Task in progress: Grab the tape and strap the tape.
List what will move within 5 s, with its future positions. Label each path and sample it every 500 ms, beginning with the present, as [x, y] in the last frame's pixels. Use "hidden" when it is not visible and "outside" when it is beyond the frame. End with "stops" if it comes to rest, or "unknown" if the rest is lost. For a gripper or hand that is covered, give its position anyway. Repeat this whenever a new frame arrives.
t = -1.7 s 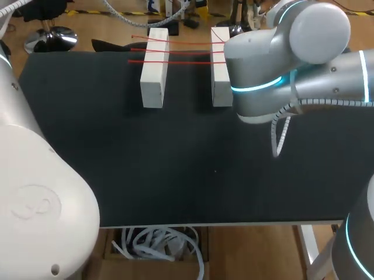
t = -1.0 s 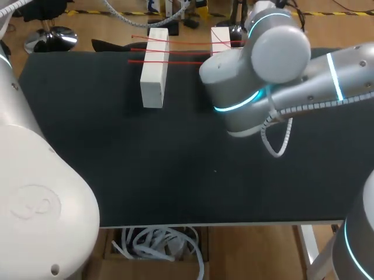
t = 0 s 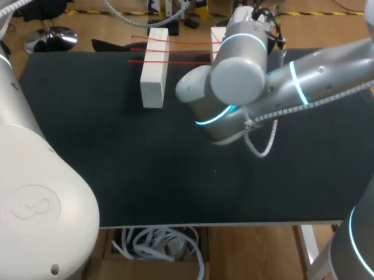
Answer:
robot's right gripper: [265, 17] [250, 19] [247, 15] [240, 17] [236, 18] [233, 17] [230, 18] [229, 18] [227, 19] stops

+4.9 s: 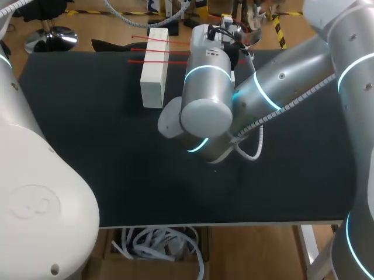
robot's right gripper: [226, 19] [225, 21] [222, 22] [222, 20] [221, 19] [220, 17] [219, 17] [218, 18] [218, 17] [220, 17] [222, 19]

